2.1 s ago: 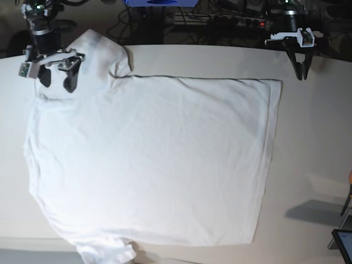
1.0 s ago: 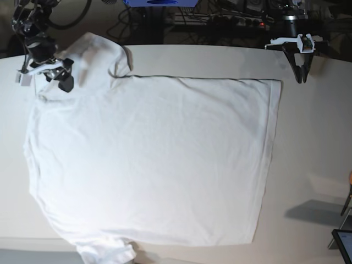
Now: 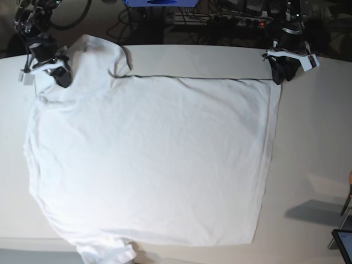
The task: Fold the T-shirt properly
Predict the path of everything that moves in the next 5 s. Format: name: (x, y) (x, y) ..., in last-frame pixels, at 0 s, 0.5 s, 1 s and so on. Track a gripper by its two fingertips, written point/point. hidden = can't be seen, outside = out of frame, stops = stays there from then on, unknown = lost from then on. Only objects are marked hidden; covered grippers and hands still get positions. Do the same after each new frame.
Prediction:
white T-shirt: (144, 154) (144, 154) (144, 154) (144, 149) (148, 147) (150, 152) (150, 160) (149, 165) (149, 167) (148, 170) (148, 171)
robot's left gripper: (282, 78)/(273, 81) (280, 87)/(271, 90) (269, 93)/(265, 95) (267, 84)/(266, 85) (284, 86)/(283, 86) (288, 93)/(287, 93) (288, 107)/(287, 108) (284, 112)/(283, 113) (281, 120)/(280, 121) (280, 125)/(279, 125) (279, 138)/(278, 139)
robot's right gripper: (70, 84)/(69, 83) (70, 84)/(69, 84) (70, 84)/(69, 83) (65, 82)/(64, 81) (60, 90)/(59, 90) (62, 110)/(61, 110) (57, 123)/(56, 123) (57, 134)/(56, 134) (59, 137)/(58, 137) (64, 143)/(63, 142) (65, 144)/(65, 144)

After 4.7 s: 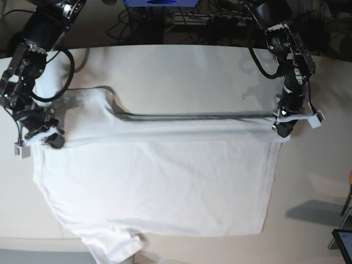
white T-shirt: (148, 171) (148, 171) (148, 171) (148, 171) (149, 171) (151, 173) (152, 174) stops
robot's right gripper: (63, 146)/(63, 145) (65, 144)/(64, 144) (51, 149)/(37, 142) (62, 106)/(51, 97) (77, 104)/(76, 103) (77, 125)/(76, 125) (84, 153)/(83, 153) (91, 178)/(90, 178) (91, 182)/(90, 181) (98, 193)/(94, 189) (91, 158)/(86, 155)

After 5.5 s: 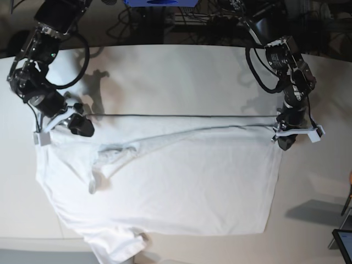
white T-shirt: (155, 174) (155, 174) (155, 174) (155, 174) (155, 174) (154, 174) (155, 165) (155, 152) (153, 142) stops
robot's left gripper: (283, 144)/(280, 148) (285, 145)/(281, 152) (298, 143)/(294, 149) (296, 151)/(289, 153) (273, 151)/(264, 152) (264, 133)/(254, 133) (265, 127)/(255, 127) (267, 107)/(257, 106) (268, 101)/(258, 99) (287, 110)/(277, 109) (265, 95)/(265, 95)
robot's right gripper: (94, 134)/(88, 132) (135, 118)/(128, 121) (138, 120)/(130, 122) (104, 126)/(94, 129) (88, 142)/(77, 144) (81, 136)/(71, 137) (81, 123)/(71, 124) (82, 103)/(72, 105) (78, 88)/(68, 90) (95, 91)/(84, 95) (109, 94)/(99, 99)

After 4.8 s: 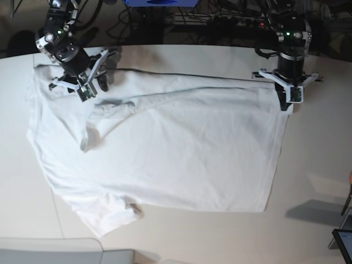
robot's left gripper: (280, 104)/(280, 104) (295, 80)/(295, 80) (308, 76)/(300, 80) (299, 89)/(290, 94) (294, 92)/(286, 96) (294, 93)/(285, 97) (288, 90)/(286, 91) (291, 99)/(290, 99) (298, 120)/(297, 120) (297, 126)/(297, 127) (290, 131)/(290, 131)

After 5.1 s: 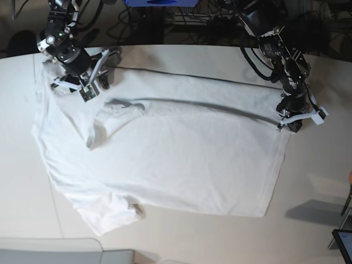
robot's left gripper: (291, 130)/(291, 130) (295, 126)/(289, 134) (295, 125)/(289, 133) (295, 121)/(289, 129) (296, 120)/(290, 128) (302, 132)/(295, 140) (255, 147)/(246, 152) (262, 122)/(251, 125) (274, 116)/(263, 119) (277, 104)/(267, 107) (294, 109)/(284, 112)
robot's right gripper: (109, 87)/(99, 92) (127, 85)/(118, 91) (122, 103)/(112, 109) (127, 119)/(118, 124) (111, 131)/(102, 135) (93, 139)/(83, 144) (96, 126)/(85, 131) (59, 120)/(49, 122) (61, 120)/(51, 122) (62, 113)/(52, 116) (67, 108)/(57, 111)

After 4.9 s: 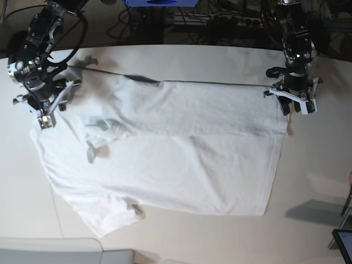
white T-shirt: (154, 145) (155, 144) (157, 143) (160, 143) (161, 142) (162, 139) (163, 135) (163, 134) (163, 134) (162, 131) (160, 127)
robot's left gripper: (292, 108)/(282, 110) (296, 107)/(286, 110) (283, 112)/(272, 115) (293, 106)/(283, 108) (294, 103)/(283, 105) (294, 89)/(283, 92) (289, 73)/(279, 75) (298, 78)/(288, 81) (287, 86)/(277, 89) (290, 86)/(279, 88) (290, 82)/(279, 85)
robot's right gripper: (67, 109)/(56, 111) (67, 101)/(57, 104) (68, 102)/(58, 104) (69, 102)/(59, 104) (70, 102)/(60, 105) (69, 107)/(59, 109) (69, 110)/(59, 112) (69, 110)/(59, 112) (78, 101)/(68, 103) (73, 90)/(64, 91) (68, 88)/(58, 89)

